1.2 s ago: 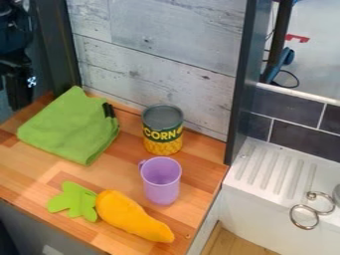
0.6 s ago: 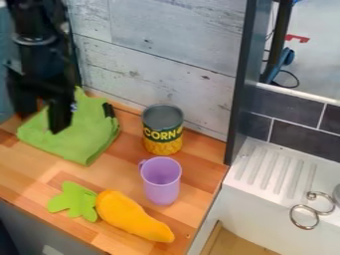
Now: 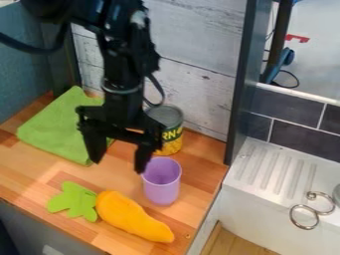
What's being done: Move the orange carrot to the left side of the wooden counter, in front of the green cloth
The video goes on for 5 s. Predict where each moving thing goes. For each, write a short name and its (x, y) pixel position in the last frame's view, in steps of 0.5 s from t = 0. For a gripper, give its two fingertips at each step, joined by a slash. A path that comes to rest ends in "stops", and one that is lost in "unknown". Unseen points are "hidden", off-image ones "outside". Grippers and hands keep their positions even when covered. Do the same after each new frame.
orange plush carrot with green leaves: (114, 212) (114, 212) (114, 212) (114, 212) (113, 210) (113, 209) (103, 199) (78, 176) (52, 164) (26, 166) (12, 166)
black robot gripper: (96, 162)/(139, 172) (103, 204)/(153, 211) (112, 214)/(161, 218) (121, 222)/(168, 223) (124, 234)/(163, 234) (127, 247)/(155, 246) (119, 247)/(140, 245) (93, 226)/(114, 222) (65, 211)/(86, 205) (34, 205)/(53, 198) (17, 198)/(35, 190)

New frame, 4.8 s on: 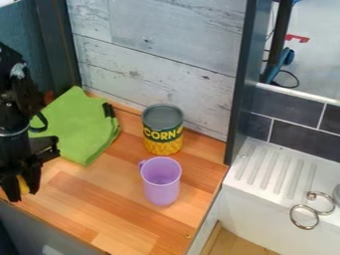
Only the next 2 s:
black robot gripper: (15, 201)/(33, 193) (20, 192)/(37, 185) (21, 191)/(42, 183) (19, 185)/(54, 172) (51, 158)/(93, 154)

